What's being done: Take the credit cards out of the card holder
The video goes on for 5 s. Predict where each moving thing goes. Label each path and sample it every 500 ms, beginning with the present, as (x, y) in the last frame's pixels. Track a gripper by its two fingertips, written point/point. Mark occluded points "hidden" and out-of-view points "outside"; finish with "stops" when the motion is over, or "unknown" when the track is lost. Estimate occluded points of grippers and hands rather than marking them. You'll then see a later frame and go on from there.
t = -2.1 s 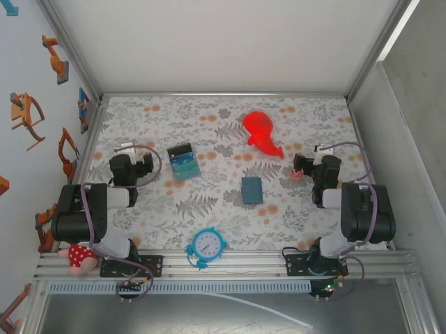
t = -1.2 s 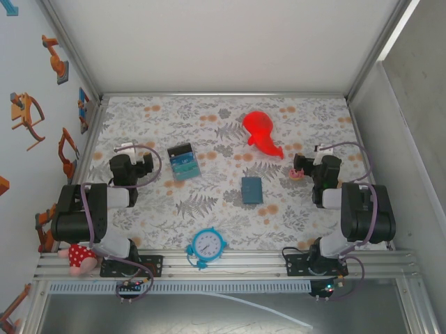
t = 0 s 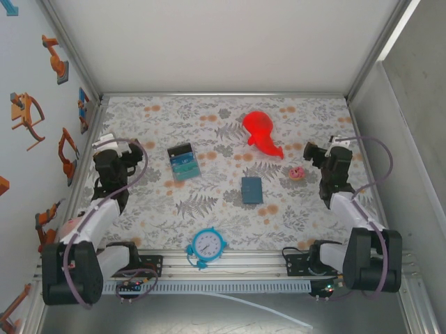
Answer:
blue card holder: (252, 190) (252, 190) (252, 190) (252, 190) (252, 190) (252, 190) (242, 185) (229, 173) (221, 165) (220, 165) (216, 164)
robot's left gripper: (107, 148)/(132, 142) (105, 165)/(128, 153) (108, 174)/(129, 160) (113, 178)/(133, 164) (113, 178)/(134, 164) (114, 178)/(135, 164) (118, 169)/(138, 155) (152, 163)/(170, 154) (193, 156)/(211, 153) (207, 158)/(219, 156) (213, 158)/(215, 157)
robot's right gripper: (313, 144)/(337, 151) (276, 162)/(300, 165) (251, 182)/(270, 182) (242, 190)/(267, 190) (238, 194)/(262, 193) (243, 195)/(260, 194) (239, 192)/(252, 190) (220, 179)/(231, 176) (215, 173)/(224, 169) stops

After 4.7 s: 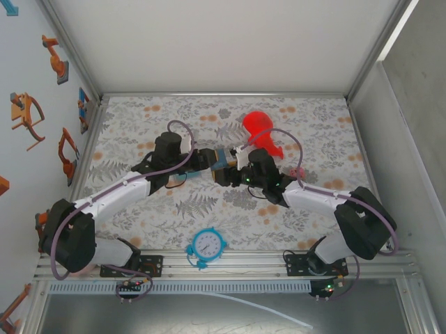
blue card holder: (220, 164) (214, 163) (204, 159) (199, 155) (196, 157) (195, 159) (195, 160) (200, 159) (215, 152) (222, 145) (218, 140)
robot's left gripper: (210, 158)/(217, 157) (209, 156)/(211, 156) (195, 152)/(197, 151) (190, 147)/(192, 146) (190, 151)/(193, 150) (191, 154)/(193, 152) (192, 153)/(194, 152) (183, 156)/(196, 149) (155, 156)/(175, 147) (177, 154)/(191, 152) (195, 152)/(202, 155)
robot's right gripper: (213, 172)/(222, 167) (216, 171)/(230, 164) (226, 173)/(245, 164) (212, 178)/(231, 166) (193, 179)/(212, 162) (193, 176)/(210, 161) (201, 167)/(204, 164) (201, 165)/(204, 163) (215, 162)/(218, 160) (224, 153)/(225, 152) (220, 149)/(221, 148)

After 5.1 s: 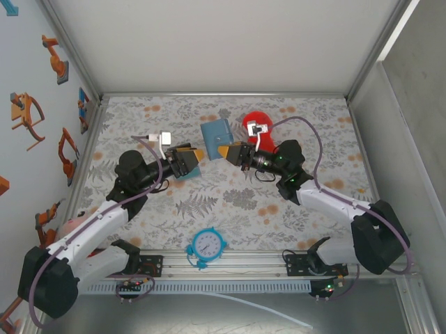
blue card holder: (217, 139) (213, 141) (214, 141) (211, 145) (204, 152) stops
robot's left gripper: (197, 150)/(203, 154) (204, 147)/(206, 151) (210, 146)/(210, 146) (207, 148)/(207, 149) (199, 156)/(200, 156) stops
robot's right gripper: (219, 148)/(220, 147) (215, 148)/(215, 148) (215, 148)/(215, 148) (215, 155)/(218, 153) (223, 155)/(232, 152) (209, 154)/(215, 153) (206, 154)/(211, 153) (204, 153)/(211, 152) (206, 153)/(210, 152) (209, 152)/(211, 152) (215, 153)/(218, 153)

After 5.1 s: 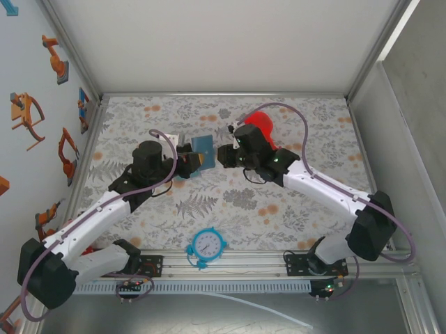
blue card holder: (203, 152) (209, 156) (211, 156) (212, 155) (215, 156) (217, 158) (218, 157) (218, 156) (220, 156) (223, 157) (227, 157)
robot's left gripper: (200, 156)/(201, 157) (205, 160)/(207, 160) (205, 157)/(206, 158) (207, 158)/(207, 158) (209, 160)/(209, 160) (211, 162)/(212, 163) (212, 162)/(212, 162) (214, 161)/(214, 161) (213, 160)/(217, 163) (217, 160)/(226, 167) (222, 156)/(234, 163)
robot's right gripper: (219, 153)/(223, 152) (229, 154)/(238, 155) (230, 156)/(240, 155) (235, 160)/(245, 159) (234, 159)/(242, 153) (230, 154)/(234, 150) (230, 153)/(232, 151) (230, 153)/(231, 151) (231, 154)/(231, 154) (238, 151)/(239, 151) (238, 154)/(238, 153)

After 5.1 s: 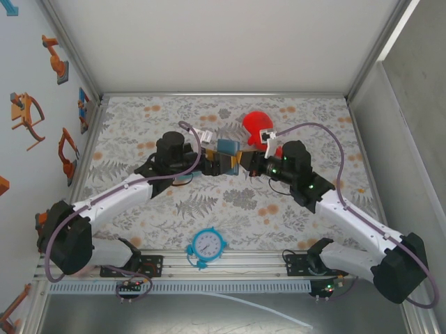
robot's left gripper: (223, 155)/(235, 162) (221, 156)/(236, 163) (220, 159)/(233, 165) (222, 159)/(227, 162) (220, 157)/(221, 157) (219, 158)/(220, 159) (220, 159)/(221, 159) (221, 160)/(221, 160) (221, 159)/(222, 160) (219, 159)/(222, 160) (219, 158)/(226, 162)
robot's right gripper: (237, 154)/(238, 154) (238, 156)/(238, 156) (238, 156)/(239, 156) (239, 155)/(240, 155) (234, 159)/(245, 156) (225, 167)/(239, 160) (226, 168)/(238, 162) (226, 165)/(240, 158) (232, 162)/(242, 157) (239, 158)/(240, 158) (244, 158)/(245, 158)

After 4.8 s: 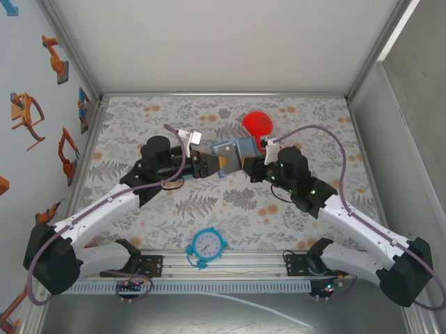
blue card holder: (234, 156) (233, 154) (231, 155) (227, 157) (221, 158) (217, 160) (222, 168) (239, 176) (249, 184) (248, 188) (242, 188)
robot's left gripper: (218, 158)/(225, 162) (222, 158)/(227, 161) (223, 160)/(223, 160) (218, 161)/(219, 162) (212, 164)/(213, 165) (205, 164)/(206, 164) (211, 172)/(213, 172) (229, 179)/(230, 179) (239, 187)/(241, 186) (236, 188)/(241, 187) (224, 185)/(234, 185)
robot's right gripper: (243, 159)/(244, 158) (241, 157)/(242, 157) (240, 159)/(242, 159) (247, 158)/(254, 158) (255, 163)/(263, 163) (259, 161)/(268, 161) (259, 160)/(268, 161) (259, 161)/(270, 161) (257, 166)/(268, 166) (256, 170)/(266, 171) (252, 172)/(259, 173)

